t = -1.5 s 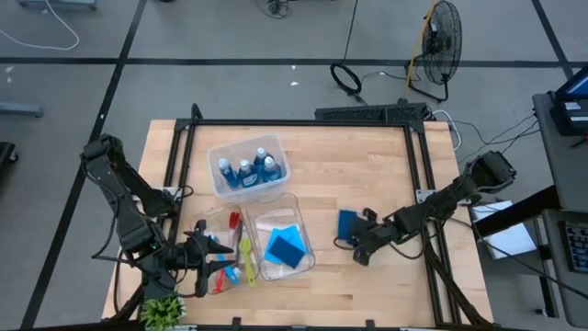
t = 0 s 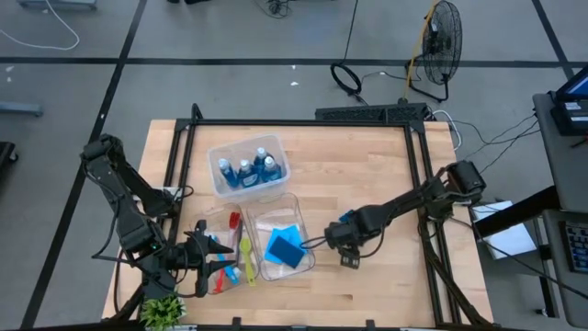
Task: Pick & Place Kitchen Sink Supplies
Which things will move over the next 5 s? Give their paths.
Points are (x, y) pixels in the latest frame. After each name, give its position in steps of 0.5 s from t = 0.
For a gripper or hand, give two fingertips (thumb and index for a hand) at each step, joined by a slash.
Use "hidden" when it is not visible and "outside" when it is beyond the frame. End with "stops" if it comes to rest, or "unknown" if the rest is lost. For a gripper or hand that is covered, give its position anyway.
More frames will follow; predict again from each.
blue sponge: (349, 223) (345, 222) (341, 221) (337, 219) (332, 220) (324, 215) (308, 212) (290, 211) (285, 226) (282, 235) (278, 236)
hand on the left: outside outside outside outside outside outside outside outside (4, 28)/(1, 33) (6, 40)/(3, 46) (22, 80)/(19, 87)
hand on the right: outside outside outside outside outside outside outside outside (74, 23)/(86, 17) (57, 40)/(69, 33) (54, 51)/(65, 43)
robot's right gripper: (346, 252)/(349, 239) (373, 252)/(377, 238) (351, 231)/(362, 214) (353, 230)/(363, 215) (342, 228)/(345, 211) (335, 223)/(337, 213) (319, 198)/(320, 195) (293, 216)/(294, 212) (285, 233)/(286, 223) (286, 242)/(286, 225) (290, 256)/(286, 237)

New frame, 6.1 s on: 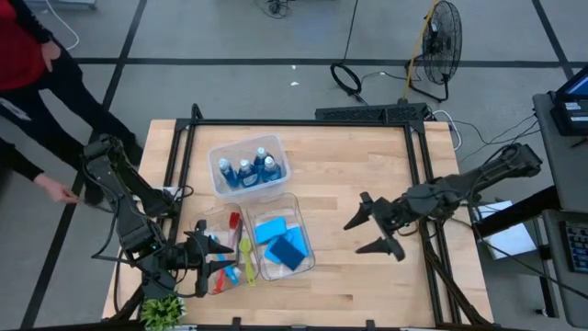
hand on the left: (76, 197)/(73, 202) (96, 202)/(99, 208) outside outside outside outside (83, 231)/(79, 238) outside outside outside outside
hand on the right: (51, 71)/(58, 60) (50, 69)/(54, 57) (55, 72)/(56, 60) (63, 79)/(63, 67) (73, 86)/(72, 74) (83, 94)/(80, 82) (68, 100)/(68, 88) (26, 123)/(33, 109) outside outside outside
robot's left gripper: (236, 252)/(236, 261) (235, 253)/(236, 261) (232, 268)/(231, 277) (218, 289)/(214, 299) (207, 266)/(201, 273) (204, 259)/(198, 265) (200, 263)/(193, 269) (199, 257)/(193, 263) (199, 256)/(193, 262) (202, 253)/(196, 259) (204, 251)/(198, 258)
robot's right gripper: (355, 251)/(344, 230) (373, 266)/(357, 244) (389, 282)/(368, 260) (401, 273)/(381, 251) (407, 253)/(389, 233) (410, 248)/(392, 229) (413, 253)/(394, 235) (408, 255)/(391, 236) (397, 255)/(382, 236) stops

